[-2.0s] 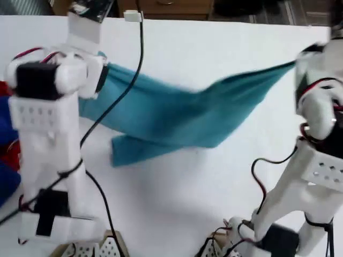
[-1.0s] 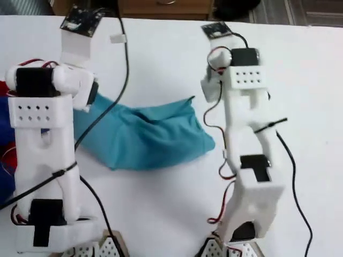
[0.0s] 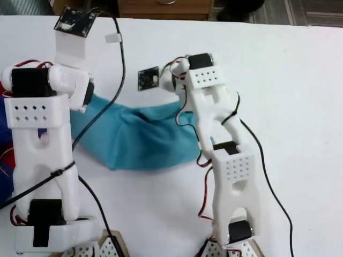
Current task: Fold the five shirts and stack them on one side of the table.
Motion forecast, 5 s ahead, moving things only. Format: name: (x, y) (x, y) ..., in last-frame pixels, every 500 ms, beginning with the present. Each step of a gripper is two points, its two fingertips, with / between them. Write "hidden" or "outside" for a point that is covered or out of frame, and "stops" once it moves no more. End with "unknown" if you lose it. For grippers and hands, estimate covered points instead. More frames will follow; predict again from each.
teal printed shirt: (140, 134) (140, 134) (141, 133) (143, 130) (149, 128) (176, 117) (203, 106) (211, 125) (204, 143) (199, 148) (199, 148)
left gripper: (80, 95)/(84, 97) (80, 95)/(84, 97) (80, 95)/(84, 97) (80, 95)/(84, 97) (83, 94)/(86, 97) (96, 89)/(99, 92) (108, 84)/(112, 87) (116, 117)/(119, 120) (107, 130)/(116, 134) (95, 118)/(110, 124) (102, 122)/(116, 130)
right gripper: (187, 100)/(188, 114) (183, 105)/(183, 111) (184, 104)/(184, 107) (188, 91)/(188, 95) (199, 89)/(199, 92) (240, 77)/(239, 80) (282, 65)/(278, 69) (280, 86)/(276, 90) (264, 112)/(261, 116) (259, 124)/(256, 128) (259, 124)/(256, 128)

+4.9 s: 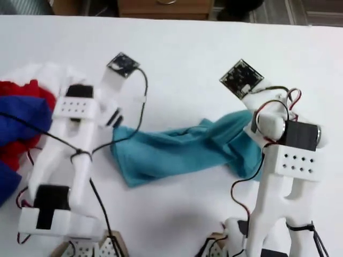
teal printed shirt: (199, 148) (199, 148) (199, 148) (198, 148) (200, 141) (204, 128) (207, 115) (207, 141) (208, 164) (207, 169) (197, 142)
left gripper: (101, 122)/(116, 129) (109, 123)/(119, 135) (109, 126)/(117, 137) (110, 132)/(114, 137) (102, 125)/(105, 129) (90, 109)/(93, 115) (77, 94)/(81, 101) (50, 97)/(57, 107) (40, 126)/(47, 136) (35, 131)/(44, 141) (64, 96)/(70, 103)
right gripper: (259, 124)/(256, 128) (259, 124)/(256, 128) (259, 124)/(256, 128) (259, 124)/(256, 128) (275, 111)/(271, 115) (302, 90)/(295, 93) (328, 69)/(320, 71) (338, 101)/(328, 103) (336, 140)/(326, 140) (331, 145)/(321, 145) (301, 100)/(294, 102)

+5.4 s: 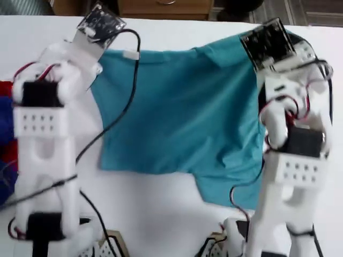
teal printed shirt: (188, 115) (187, 123) (185, 131) (186, 119) (185, 120) (185, 122) (185, 123) (186, 129) (188, 133) (187, 140) (186, 145)
left gripper: (93, 62)/(97, 65) (103, 73)/(107, 76) (114, 85)/(117, 87) (111, 65)/(115, 68) (116, 69)/(120, 72) (117, 69)/(120, 72) (116, 72)/(119, 74) (109, 83)/(113, 86) (105, 99)/(108, 101) (103, 114)/(107, 116) (102, 130)/(105, 132)
right gripper: (272, 56)/(267, 59) (258, 72)/(253, 76) (243, 89)/(240, 92) (248, 49)/(245, 52) (241, 55)/(238, 58) (241, 58)/(237, 61) (241, 62)/(238, 65) (248, 76)/(245, 79) (263, 81)/(259, 84) (260, 102)/(256, 105) (259, 126)/(256, 129)

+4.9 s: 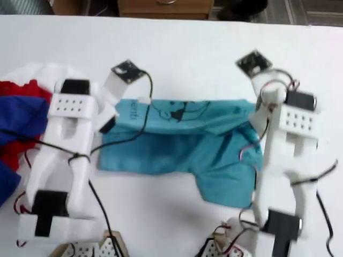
teal printed shirt: (186, 145) (186, 148) (186, 150) (185, 151) (184, 152) (184, 152) (186, 148) (186, 145) stops
left gripper: (102, 125)/(105, 128) (102, 146)/(105, 149) (100, 159)/(103, 161) (98, 162)/(103, 167) (91, 145)/(101, 156) (97, 120)/(108, 130) (105, 112)/(116, 121) (107, 106)/(118, 115) (105, 102)/(115, 111) (106, 111)/(116, 119) (105, 137)/(112, 142)
right gripper: (257, 119)/(254, 122) (263, 152)/(259, 156) (258, 174)/(254, 177) (256, 177)/(251, 183) (267, 167)/(255, 179) (261, 138)/(248, 148) (248, 119)/(235, 127) (247, 108)/(233, 115) (252, 107)/(239, 114) (247, 133)/(238, 139) (242, 156)/(236, 161)

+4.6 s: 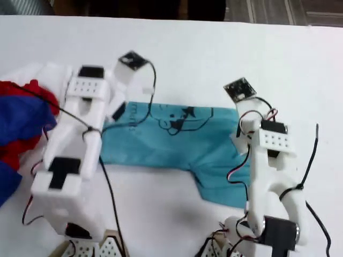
left gripper: (106, 113)/(116, 121) (105, 142)/(111, 148) (104, 151)/(109, 156) stops
right gripper: (245, 139)/(237, 145) (241, 160)/(235, 165) (231, 173)/(224, 179) (219, 187)/(213, 197) (216, 190)/(211, 202) (216, 190)/(211, 203) (215, 191)/(211, 204) (217, 193)/(212, 206) (215, 195)/(212, 207) (213, 199)/(212, 202) (214, 190)/(213, 193)

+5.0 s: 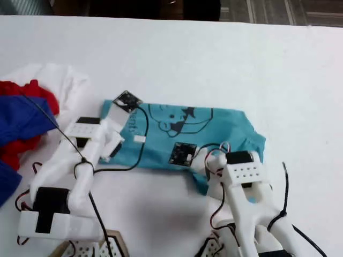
teal printed shirt: (186, 143) (183, 139) (181, 136) stops
right gripper: (214, 190)/(213, 193) (215, 156)/(215, 160) (214, 137)/(213, 141) (215, 117)/(213, 121) (220, 118)/(215, 128) (214, 120)/(208, 131) (205, 120)/(198, 130) (225, 131)/(218, 140) (242, 129)/(234, 137) (254, 119)/(247, 127) (255, 107)/(248, 113)

